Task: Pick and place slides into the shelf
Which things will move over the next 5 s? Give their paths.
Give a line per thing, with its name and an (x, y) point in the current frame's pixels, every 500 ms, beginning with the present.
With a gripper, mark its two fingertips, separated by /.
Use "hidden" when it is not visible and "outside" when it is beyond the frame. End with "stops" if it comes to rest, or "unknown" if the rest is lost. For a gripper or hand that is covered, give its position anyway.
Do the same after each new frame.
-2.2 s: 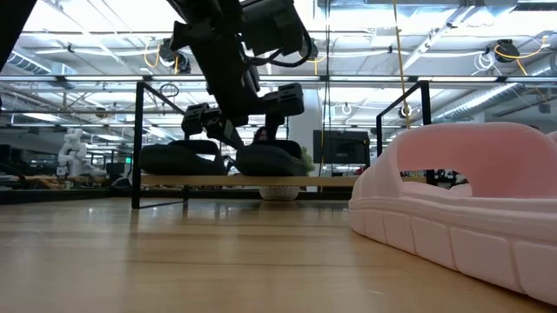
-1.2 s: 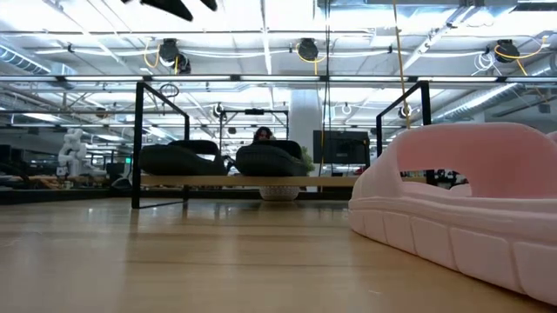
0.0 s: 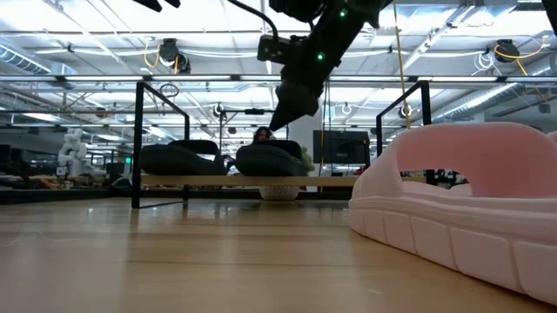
black slide sandal: (271, 159) (271, 159) (269, 159) (271, 157) (273, 155) (265, 148) (253, 147) (248, 152) (247, 154) (241, 158) (249, 158)
robot's right gripper: (274, 125)/(277, 116) (282, 133)/(286, 125) (283, 141)/(287, 133) (280, 152)/(284, 144) (282, 148)/(284, 145) (270, 138)/(270, 138) (265, 133)/(266, 133) (260, 143)/(260, 143) (255, 142)/(257, 141) stops

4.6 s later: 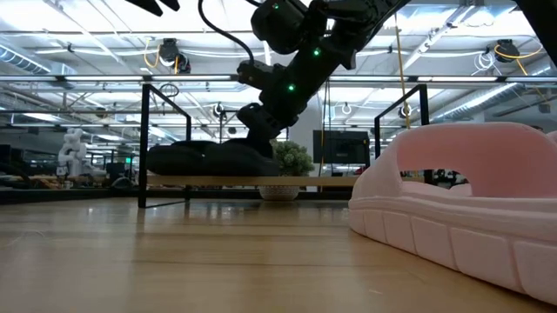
robot's left gripper: (166, 17)/(182, 13) (166, 17)/(182, 13) (166, 17)/(182, 13) (166, 18)/(182, 13) (166, 18)/(182, 13) (170, 25)/(183, 15) (257, 9)/outside outside outside outside (406, 81)/outside
robot's right gripper: (251, 142)/(257, 138) (252, 143)/(258, 138) (244, 139)/(251, 136) (244, 139)/(251, 135) (237, 134)/(244, 131) (254, 14)/(257, 13) outside outside stops

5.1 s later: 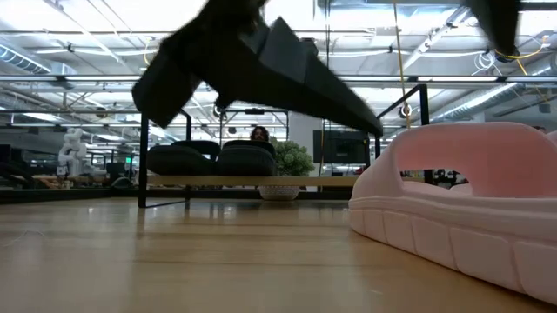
pink slide sandal: (466, 207) (466, 207) (466, 207) (465, 208) (463, 209) (471, 198) (451, 163) (418, 15) (359, 77) (334, 100) (321, 127)
pink slide sandal: (540, 181) (540, 181) (540, 181) (540, 181) (540, 181) hidden hidden (546, 203) stops
robot's left gripper: (383, 109)/(498, 27) (348, 151)/(435, 112) (353, 150)/(444, 109) (347, 192)/(434, 166) (344, 187)/(416, 164) (388, 187)/(391, 186) (378, 155)/(378, 155) (367, 25)/(367, 25) (325, 82)/(325, 82) (296, 110)/(296, 110) (291, 135)/(291, 135)

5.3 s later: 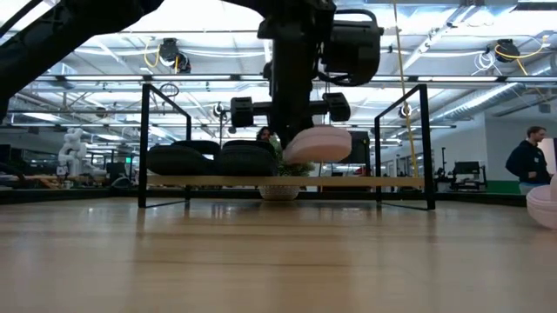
pink slide sandal: (317, 144) (316, 148) (318, 149) (316, 150) (315, 151) (314, 154) (314, 156) stops
robot's left gripper: (288, 145)/(288, 145) (285, 148)/(286, 148) (289, 149)/(291, 149) (288, 151)/(292, 150) (286, 154)/(295, 153) (286, 154)/(299, 153) (294, 150)/(308, 147) (292, 151)/(306, 149) (290, 150)/(312, 146) (304, 124)/(328, 120) (332, 104)/(349, 116)

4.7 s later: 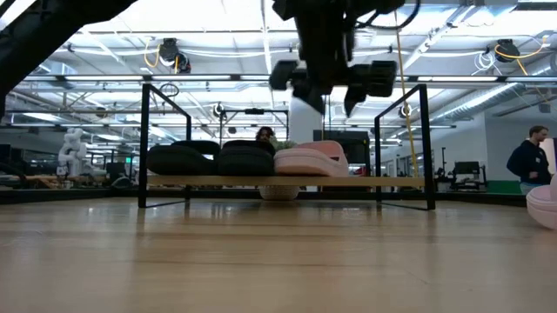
black slide sandal: (246, 159) (246, 159) (246, 159) (246, 159) (246, 159) (246, 159) (246, 159) (246, 159) (246, 159) (246, 159) (233, 158)
black slide sandal: (186, 159) (186, 159) (186, 159) (186, 159) (186, 159) (186, 159) (186, 159) (186, 159) (186, 159) (186, 159) (171, 159)
pink slide sandal: (312, 160) (312, 160) (312, 160) (312, 160) (312, 160) (312, 160) (313, 159) (314, 159) (312, 157) (312, 156) (298, 159)
wooden shelf with black metal frame: (285, 165) (285, 165) (285, 165) (285, 165) (285, 165) (285, 165) (285, 165) (285, 165) (285, 165) (285, 165) (271, 165)
robot's left gripper: (325, 112)/(348, 114) (325, 104)/(333, 121) (321, 126)/(325, 142) (331, 126)/(334, 141) (331, 131)/(333, 146) (329, 140)/(331, 147) (331, 150)/(331, 150) (328, 145)/(329, 145) (322, 143)/(322, 143) (318, 140)/(318, 140) (314, 146)/(314, 147)

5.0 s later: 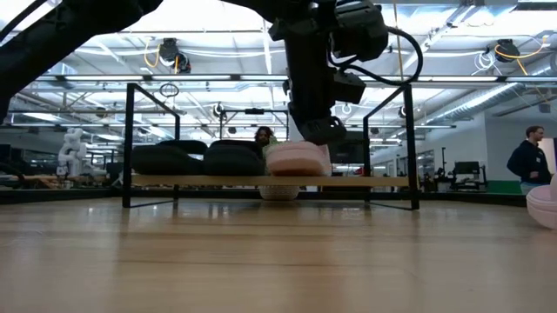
pink slide sandal: (298, 159) (303, 154) (300, 148) (296, 146) (285, 155) (284, 157) (287, 156) stops
robot's left gripper: (314, 146)/(314, 147) (313, 142)/(313, 142) (312, 130)/(312, 130) (301, 132)/(301, 132) (296, 145)/(296, 145) (297, 140)/(297, 140) (297, 143)/(297, 144) (296, 143)/(298, 148) (301, 132)/(305, 141) (317, 82)/(324, 89) outside

